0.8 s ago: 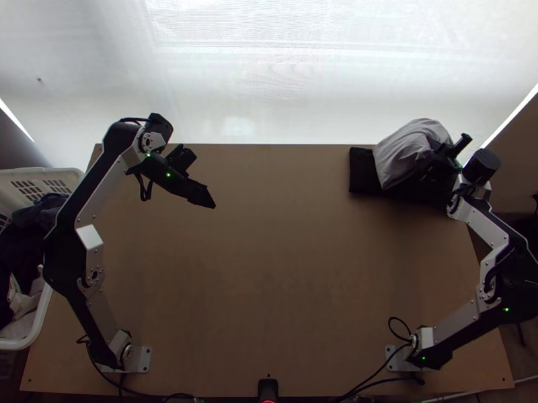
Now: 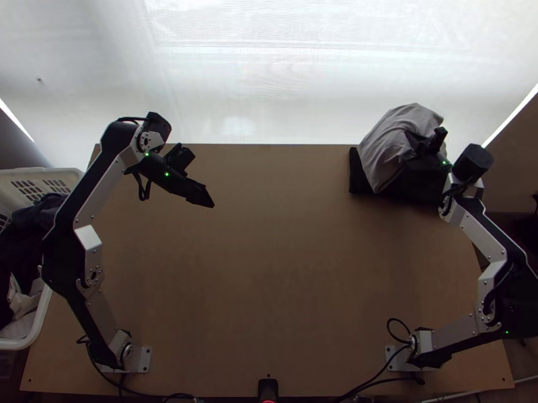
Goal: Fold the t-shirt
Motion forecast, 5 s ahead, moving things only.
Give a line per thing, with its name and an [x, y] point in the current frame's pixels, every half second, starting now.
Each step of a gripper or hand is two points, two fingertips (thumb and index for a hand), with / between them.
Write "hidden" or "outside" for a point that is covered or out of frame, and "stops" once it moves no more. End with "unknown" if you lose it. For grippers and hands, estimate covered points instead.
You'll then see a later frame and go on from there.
light gray t-shirt: [400, 148] [400, 155] [399, 162] [399, 167] [400, 169] [400, 170] stops
human hand: outside outside outside outside outside outside [370, 402]/[377, 390] [367, 402]/[378, 391] [377, 402]/[391, 400] outside outside
robot's left gripper: [197, 201]/[213, 208] [195, 200]/[211, 207] [192, 198]/[208, 205] [193, 194]/[209, 201] [193, 191]/[209, 198] [194, 188]/[210, 195] [196, 189]/[212, 196] [194, 190]/[209, 196] [186, 184]/[203, 192] [157, 136]/[182, 147] [124, 128]/[158, 141]
robot's right gripper: [403, 134]/[404, 131] [387, 139]/[388, 135] [402, 153]/[402, 150] [411, 165]/[412, 162] [416, 174]/[435, 151] [420, 158]/[452, 140] [389, 133]/[416, 123] [371, 157]/[396, 145] [384, 159]/[410, 149] [390, 108]/[426, 94] [393, 87]/[443, 77]

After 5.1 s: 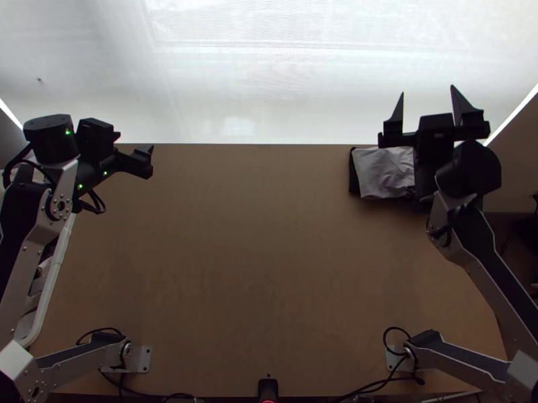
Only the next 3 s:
robot's left gripper: [123, 134]/[157, 147] [109, 178]/[145, 188] [106, 225]/[142, 231] [120, 242]/[152, 248] [127, 247]/[157, 254] stops
robot's right gripper: [397, 90]/[450, 82] [390, 186]/[438, 175] [378, 241]/[417, 227] [371, 249]/[405, 237] [363, 259]/[394, 247] stops

